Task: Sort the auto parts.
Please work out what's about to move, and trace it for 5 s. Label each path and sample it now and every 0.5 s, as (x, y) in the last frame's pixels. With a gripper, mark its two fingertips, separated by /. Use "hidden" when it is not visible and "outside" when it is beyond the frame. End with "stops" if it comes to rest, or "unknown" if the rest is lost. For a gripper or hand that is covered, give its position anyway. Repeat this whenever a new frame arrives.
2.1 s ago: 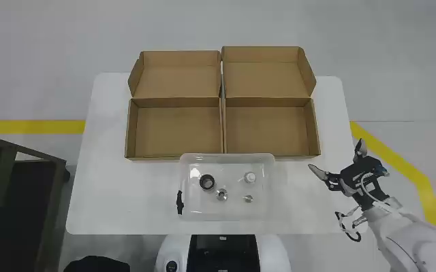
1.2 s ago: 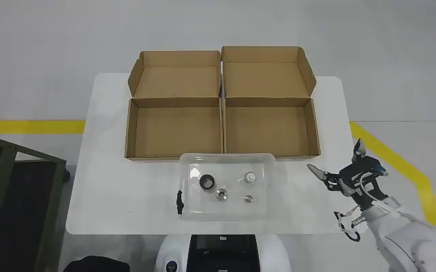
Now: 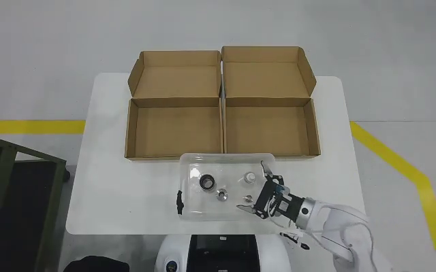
white spray bottle: (249, 177) (249, 177) (249, 178) (247, 177) (246, 164) (249, 139) (253, 114) (245, 115) (236, 128) (236, 137) (244, 132)
robot's right gripper: (237, 209)/(259, 164) (237, 207)/(257, 165) (236, 200)/(254, 166) (239, 184)/(245, 172) (233, 172)/(240, 160) (231, 145)/(241, 132) (248, 115)/(255, 100) (251, 115)/(256, 96) (231, 127)/(237, 115) (229, 144)/(236, 135) (238, 130)/(247, 122)

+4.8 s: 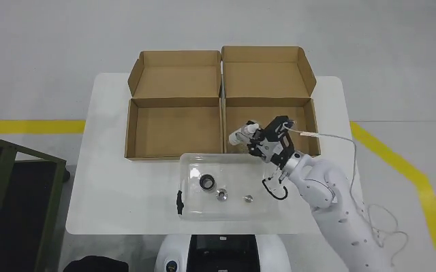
robot's right gripper: (236, 133)/(245, 126) (237, 128)/(246, 121) (234, 130)/(247, 119) (231, 129)/(262, 99) (223, 171)/(246, 124) (233, 209)/(247, 158) (240, 209)/(251, 164) (244, 208)/(248, 174) (247, 211)/(248, 178) (247, 210)/(246, 183) (248, 209)/(246, 187)

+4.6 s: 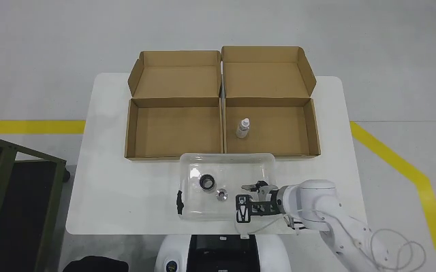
small brass and silver fitting: hidden hidden hidden hidden (215, 152) (214, 127) (218, 107) (227, 106) (243, 112) (264, 118) (265, 128)
robot's right gripper: (247, 208)/(246, 185) (248, 208)/(246, 188) (245, 197)/(245, 189) (233, 183)/(234, 175) (213, 157)/(216, 148) (207, 130)/(212, 119) (216, 110)/(222, 99) (224, 104)/(230, 93) (239, 116)/(244, 108) (262, 119)/(267, 113) (259, 130)/(264, 124)

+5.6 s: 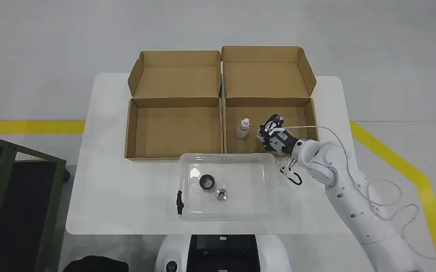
small brass and silver fitting: (262, 134) (267, 138) (272, 141) hidden (271, 144) stops
silver metal bushing: (221, 194) (221, 194) (221, 194) (221, 194) (221, 194) (221, 194) hidden hidden hidden (224, 180) (225, 163)
robot's right gripper: (255, 134)/(259, 129) (253, 134)/(267, 118) (244, 135)/(265, 101) (227, 176)/(243, 134) (223, 203)/(231, 162) (226, 205)/(231, 172) (224, 207)/(228, 177) (219, 209)/(222, 182) (217, 201)/(218, 189) (222, 188)/(223, 175) (219, 172)/(223, 157)

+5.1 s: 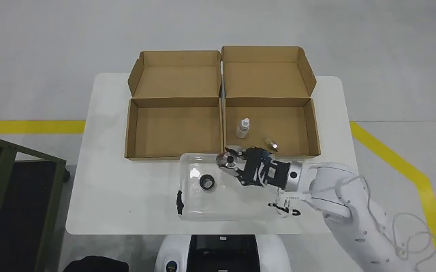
silver metal bushing: (225, 160) (238, 128) (238, 120) (226, 123) (206, 138) (202, 141) (200, 140) hidden hidden (202, 139) hidden
robot's right gripper: (220, 166)/(225, 151) (233, 132)/(240, 118) (235, 124)/(242, 106) (220, 130)/(226, 113) (199, 143)/(205, 129) (195, 145)/(201, 133) (191, 142)/(196, 131) (193, 139)/(197, 129) (194, 144)/(201, 127) (184, 137)/(201, 101) (183, 165)/(197, 114)

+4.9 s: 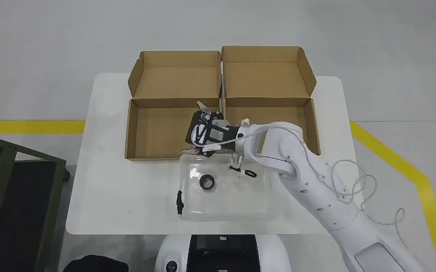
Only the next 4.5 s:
black cylindrical sleeve: (207, 182) (207, 182) (207, 182) (207, 182) (207, 178) (206, 171) (206, 164) (211, 143) (216, 128) (217, 124)
robot's right gripper: (183, 154)/(198, 106) (193, 202)/(200, 150) (202, 212)/(205, 167) (204, 208)/(208, 170) (201, 196)/(205, 170) (198, 189)/(202, 169) (199, 175)/(205, 154) (202, 156)/(211, 132) (207, 141)/(218, 113) (207, 138)/(218, 109)

